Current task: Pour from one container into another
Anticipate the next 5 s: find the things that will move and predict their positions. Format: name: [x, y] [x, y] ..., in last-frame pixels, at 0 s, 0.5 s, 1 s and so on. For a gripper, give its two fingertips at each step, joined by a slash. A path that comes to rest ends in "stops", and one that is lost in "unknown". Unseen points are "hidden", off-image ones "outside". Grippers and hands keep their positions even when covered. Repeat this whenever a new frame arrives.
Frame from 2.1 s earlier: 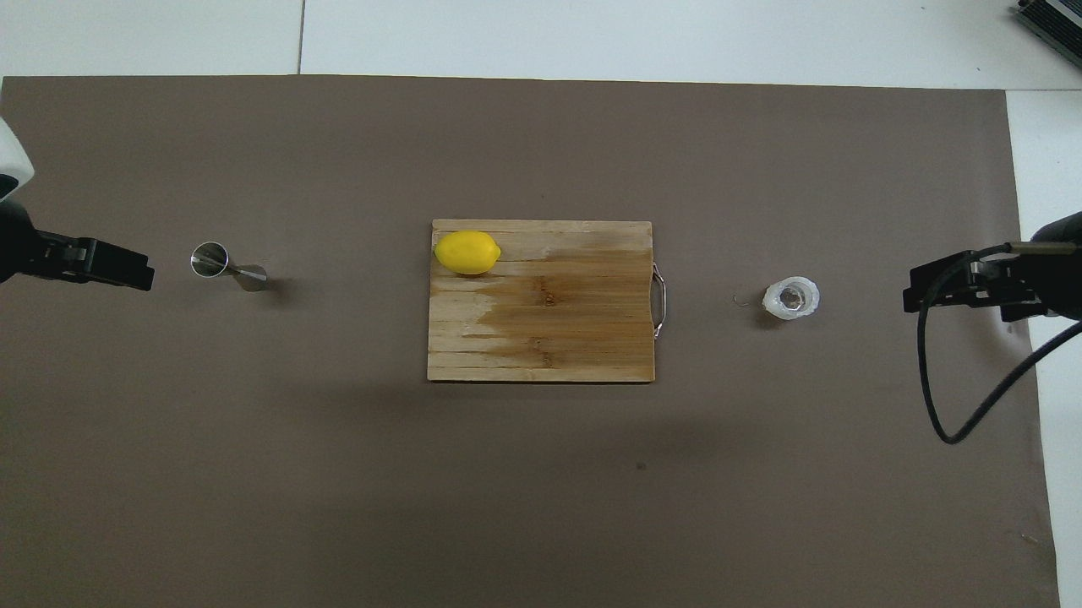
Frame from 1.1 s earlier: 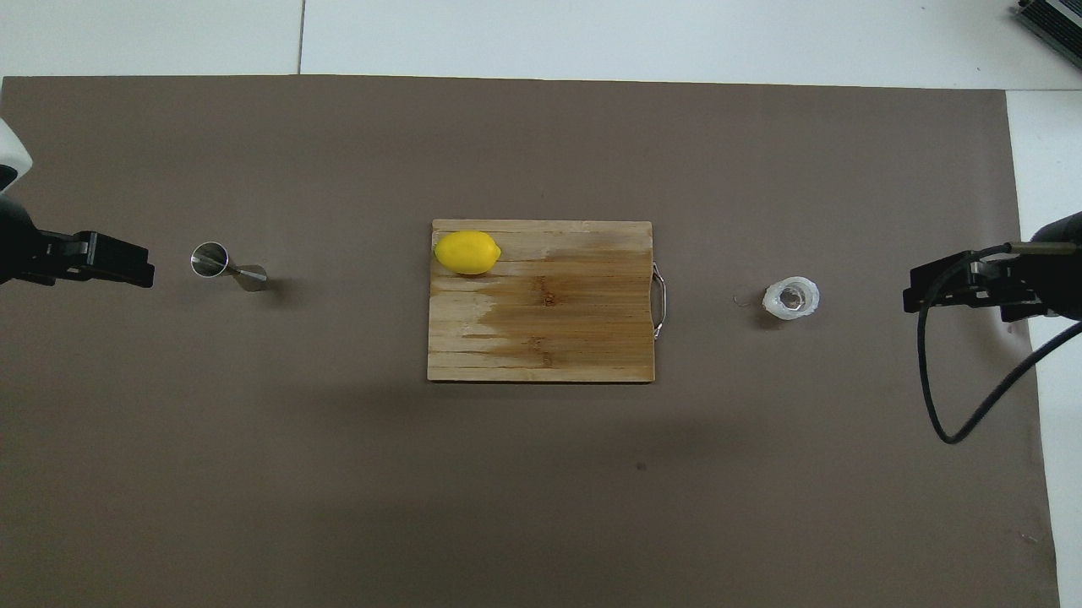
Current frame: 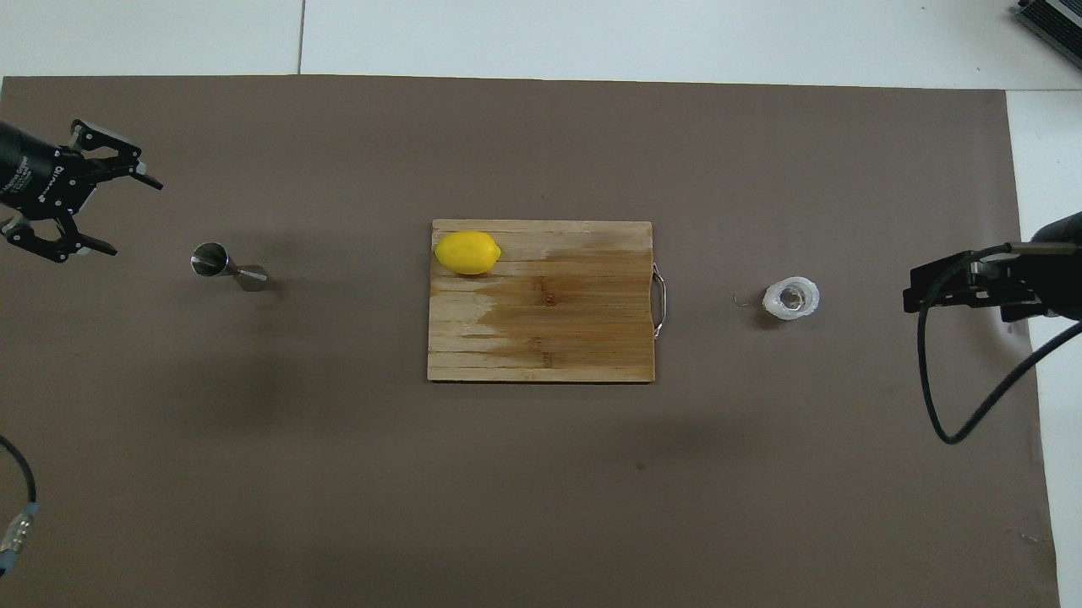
steel jigger: [228, 267] [228, 267] [228, 267] [228, 267] [228, 267] [228, 267] [228, 267] [226, 263] [211, 242] [210, 223] [190, 214]
robot's left gripper: [146, 181]/[101, 241] [144, 177]/[127, 240] [162, 215]/[155, 276] [150, 202]/[148, 264] [157, 210]/[166, 267] [202, 242]/[205, 299] [221, 246]/[228, 305] [221, 248]/[229, 282] [200, 229]/[206, 244] [205, 211]/[211, 228] [188, 202]/[195, 218]

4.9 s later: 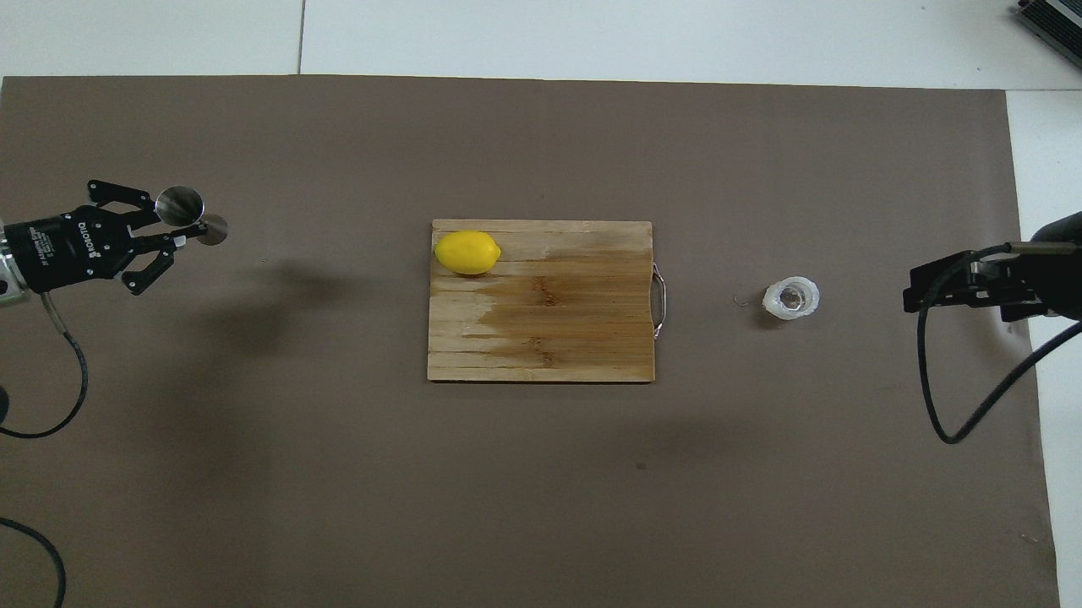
steel jigger: [191, 216] [203, 208] [322, 212] [447, 222] [556, 267] stops
robot's left gripper: [187, 204]/[194, 221] [189, 195]/[195, 214] [273, 200]/[278, 219] [439, 210]/[444, 229] [549, 252]/[553, 269] [538, 251]/[542, 267] [539, 255]/[543, 269] [542, 253]/[547, 266] [539, 242]/[552, 276] [513, 222]/[527, 284] [491, 223]/[482, 287]
robot's right gripper: [999, 310]/[911, 301] [999, 310]/[911, 301] [999, 310]/[911, 301] [999, 310]/[911, 301] [999, 310]/[911, 301] [999, 310]/[911, 301] [999, 310]/[911, 301] [999, 310]/[911, 301] [999, 310]/[911, 301] [1007, 314]/[919, 303] [1002, 308]/[926, 333]

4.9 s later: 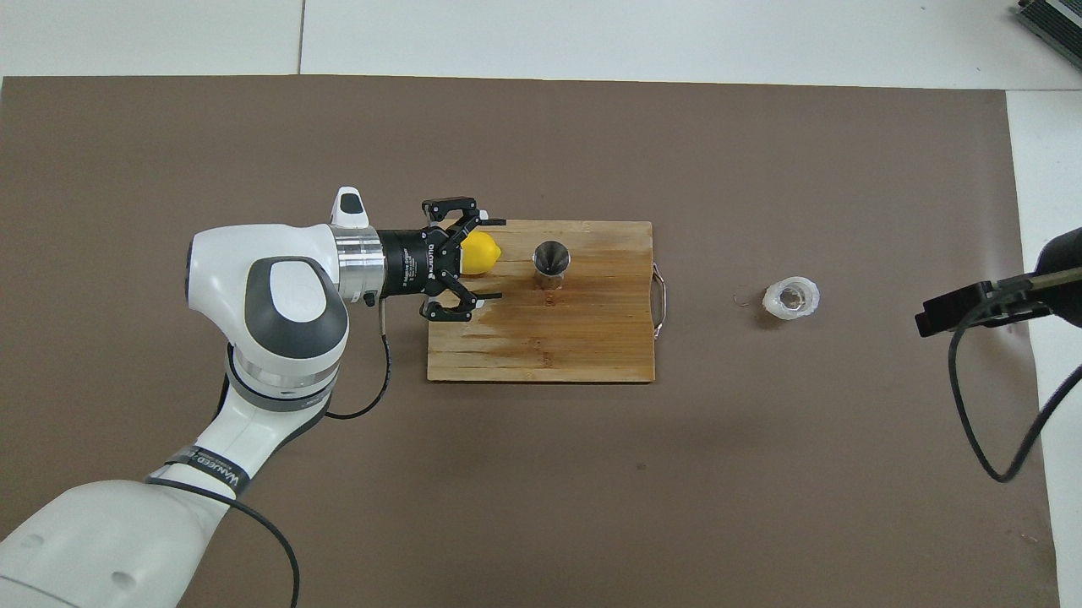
small clear glass: [791, 299] [791, 299] [791, 299] [791, 299] [791, 299] [791, 299] [784, 296] [732, 267] [683, 254] [636, 261] [602, 257]
robot's left gripper: [495, 219]/[493, 285] [472, 234]/[436, 286] [419, 235]/[364, 260] [330, 272]/[259, 275] [189, 282]/[109, 277] [102, 251]/[3, 245] [114, 264]/[19, 254] [117, 275]/[24, 265] [111, 273]/[16, 264] [108, 274]/[13, 264] [119, 274]/[26, 264]
robot's right gripper: [1006, 312]/[924, 324] [994, 272]/[947, 334] [939, 265]/[928, 337] [865, 266]/[865, 326] [803, 278]/[806, 334] [779, 278]/[783, 331] [766, 287]/[767, 316] [724, 256]/[720, 287] [682, 246]/[673, 279] [649, 256]/[636, 290] [621, 246]/[607, 281]

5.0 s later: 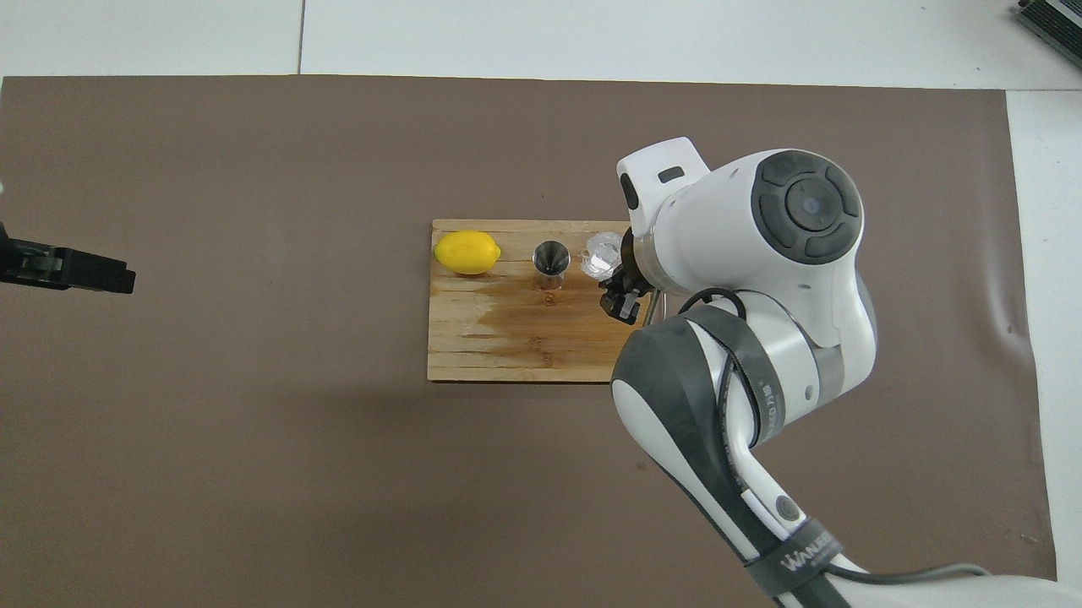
small clear glass: [604, 257] [580, 257] [571, 252] [573, 253] hidden hidden hidden [561, 257] [577, 237] [632, 230] [752, 267]
robot's right gripper: [623, 246]/[609, 282] [603, 246]/[590, 280] [592, 238]/[579, 272] [599, 231]/[588, 266] [592, 238]/[584, 274] [592, 239]/[585, 275] [592, 238]/[584, 274] [582, 240]/[574, 275] [596, 223]/[586, 260] [636, 220]/[629, 255] [742, 251]/[739, 285]

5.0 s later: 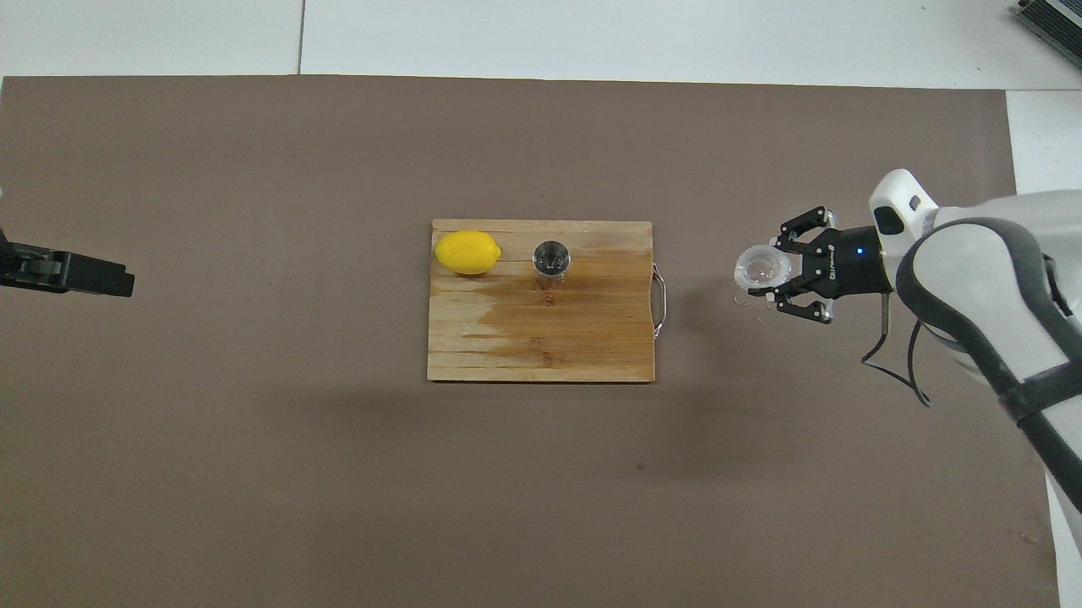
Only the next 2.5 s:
small clear glass: [762, 270] [783, 301] stops
robot's right gripper: [748, 257]/[746, 290] [781, 292]/[778, 323] [766, 278]/[759, 324] [809, 287]/[800, 346] [830, 316]/[794, 359] [897, 341]/[832, 349]

